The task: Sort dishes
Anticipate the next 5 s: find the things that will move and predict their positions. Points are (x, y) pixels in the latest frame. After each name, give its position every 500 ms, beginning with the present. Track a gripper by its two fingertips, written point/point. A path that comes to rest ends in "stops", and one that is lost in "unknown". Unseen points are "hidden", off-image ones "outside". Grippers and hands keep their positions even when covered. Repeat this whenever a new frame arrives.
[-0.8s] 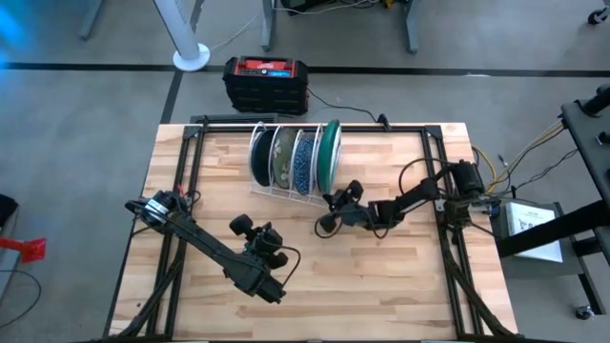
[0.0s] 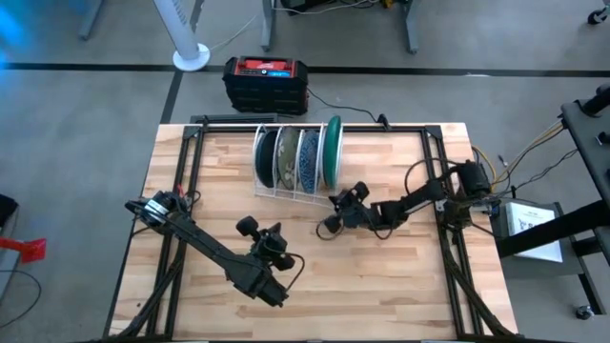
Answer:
robot's left gripper: (280, 224)/(280, 224) (295, 229)/(295, 229) (295, 227)/(295, 227) (293, 224)/(293, 224) (291, 220)/(291, 220) (303, 229)/(303, 229) (358, 239)/(358, 239) (357, 220)/(357, 220) (311, 190)/(311, 190) (266, 184)/(266, 184) (255, 184)/(255, 184)
robot's right gripper: (330, 200)/(330, 200) (346, 210)/(346, 210) (339, 211)/(339, 211) (335, 201)/(335, 201) (338, 192)/(338, 192) (344, 214)/(344, 214) (344, 230)/(344, 230) (358, 218)/(358, 218) (352, 193)/(352, 193) (380, 185)/(380, 185) (401, 184)/(401, 184)

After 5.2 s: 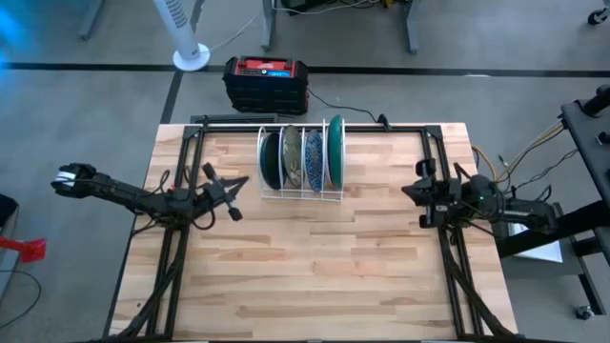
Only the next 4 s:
robot's left gripper: (249, 178)/(249, 178) (230, 160)/(230, 160) (192, 132)/(192, 132) (187, 128)/(187, 128) stops
robot's right gripper: (402, 188)/(402, 188) (396, 204)/(396, 204) (391, 205)/(391, 205) (387, 209)/(387, 209) stops

